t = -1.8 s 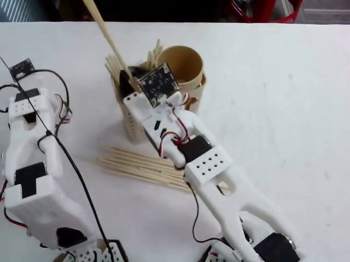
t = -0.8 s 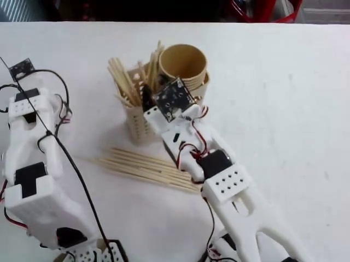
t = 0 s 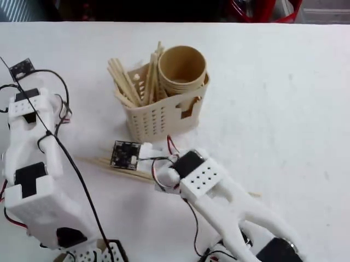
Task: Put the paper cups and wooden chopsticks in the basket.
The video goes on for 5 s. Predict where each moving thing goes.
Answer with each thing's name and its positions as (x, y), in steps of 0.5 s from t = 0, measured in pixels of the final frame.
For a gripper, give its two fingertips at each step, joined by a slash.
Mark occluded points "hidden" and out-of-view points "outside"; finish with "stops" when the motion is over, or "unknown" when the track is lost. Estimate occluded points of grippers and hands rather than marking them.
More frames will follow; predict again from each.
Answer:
wooden chopstick: (156, 169) (156, 169) (158, 168) (160, 167) (159, 169) (153, 177) stops
wooden chopstick pair: (152, 171) (152, 171) (156, 170) (160, 169) (160, 171) (153, 177) stops
wooden chopstick: (211, 186) hidden hidden hidden (203, 184) (203, 191) stops
right gripper: (162, 180)/(165, 163) (163, 176)/(166, 160) (165, 170)/(167, 158) (166, 165)/(169, 155) (167, 167)/(170, 157) (167, 179)/(168, 166) (166, 174)/(168, 163) (164, 170)/(167, 160) stops

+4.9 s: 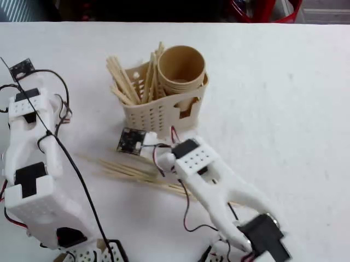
wooden chopstick pair: (163, 165) (163, 165) (163, 165) (163, 165) (163, 167) (165, 164) (163, 143) (160, 118) (126, 49) (128, 47) (131, 72)
right gripper: (166, 170)/(169, 159) (165, 170)/(168, 159) (164, 170)/(166, 159) (164, 171)/(166, 159) (165, 171)/(168, 158) (164, 167)/(167, 160) (165, 149)/(169, 144) (166, 128)/(172, 123) (118, 52)/(130, 45) (121, 46)/(131, 41) (140, 97)/(151, 91)

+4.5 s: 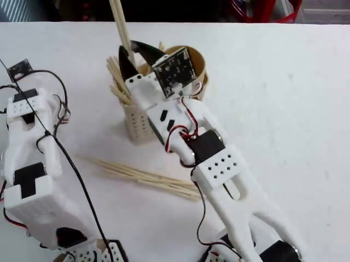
wooden chopstick pair: (128, 47) (131, 72) (133, 92) stops
wooden chopstick: (153, 177) (153, 177) (153, 177) (153, 177) (156, 170) (160, 162) (164, 154) (144, 99) (124, 44) (137, 65) (137, 97)
wooden chopstick pair: (153, 177) (153, 177) (153, 177) (153, 177) (155, 170) stops
left gripper: (54, 119)/(60, 117) (54, 119)/(60, 117) (54, 119)/(60, 117) (54, 119)/(60, 117) (54, 119)/(60, 117) (54, 119)/(60, 117) (54, 119)/(60, 117) (54, 119)/(60, 117) (54, 119)/(60, 117) (50, 114)/(56, 112) (41, 102)/(49, 101)
right gripper: (121, 46)/(131, 41) (140, 97)/(151, 91) (157, 147)/(167, 138) (163, 187)/(164, 171) (166, 174)/(167, 169) (167, 166)/(168, 161) (168, 157)/(170, 153) (136, 88)/(141, 84) (104, 20)/(113, 14) (140, 58)/(149, 52) (171, 104)/(182, 95)

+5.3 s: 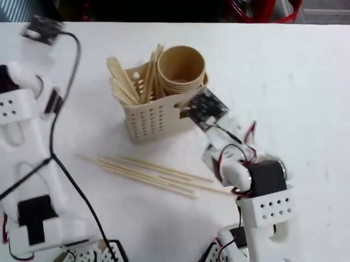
wooden chopstick pair: (155, 169) (155, 169) (155, 169) (155, 169) (160, 165) (163, 159) hidden hidden hidden (130, 30) (100, 71)
left gripper: (43, 99)/(50, 102) (137, 158)/(137, 170) (155, 158)/(156, 175) (159, 159)/(161, 175) (162, 159)/(163, 169) (164, 157)/(166, 162) (170, 140)/(173, 144) (172, 106)/(176, 110) (151, 40)/(161, 45) (128, 15)/(142, 22) (94, 67)/(109, 74)
right gripper: (208, 133)/(217, 126) (242, 170)/(249, 167) (246, 177)/(252, 175) stops

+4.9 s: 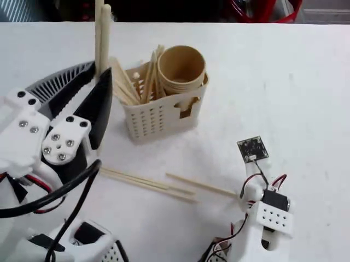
wooden chopstick pair: (101, 68) (96, 85) (122, 60) (149, 35) (126, 55) (134, 90) stops
left gripper: (95, 62)/(110, 68) (90, 90)/(104, 96) (118, 56)/(130, 61) (146, 22)/(156, 26) (122, 51)/(131, 53) (107, 44)/(123, 44) (26, 63)/(39, 68) (45, 93)/(55, 94) (56, 112)/(65, 109) stops
right gripper: (246, 178)/(252, 176) (246, 178)/(252, 176) (246, 178)/(252, 176) (246, 178)/(252, 176) (246, 178)/(252, 176) (246, 178)/(252, 176) (246, 178)/(252, 176) (210, 171)/(216, 164) (190, 174)/(194, 163) (194, 185)/(195, 173) (198, 184)/(199, 174)

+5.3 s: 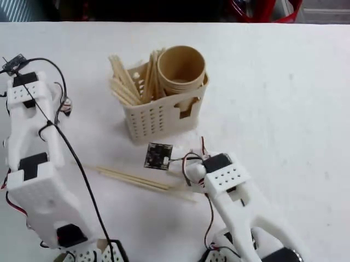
wooden chopstick: (211, 186) (211, 186) (211, 185) (211, 181) (201, 114) (182, 104) (164, 95) (145, 86) stops
wooden chopstick bundle: (139, 181) (139, 181) (139, 181) (139, 181) (139, 181) (139, 181) (139, 181) (139, 181) (139, 181) (139, 181) (140, 171)
right gripper: (196, 182)/(197, 172) (207, 187)/(208, 175) (208, 188)/(209, 177) (208, 182)/(209, 178) (206, 123)/(211, 119) (184, 109)/(194, 103) (163, 94)/(176, 86) (142, 79)/(159, 70) (145, 123)/(155, 115) (149, 168)/(152, 161) (151, 177)/(153, 171)

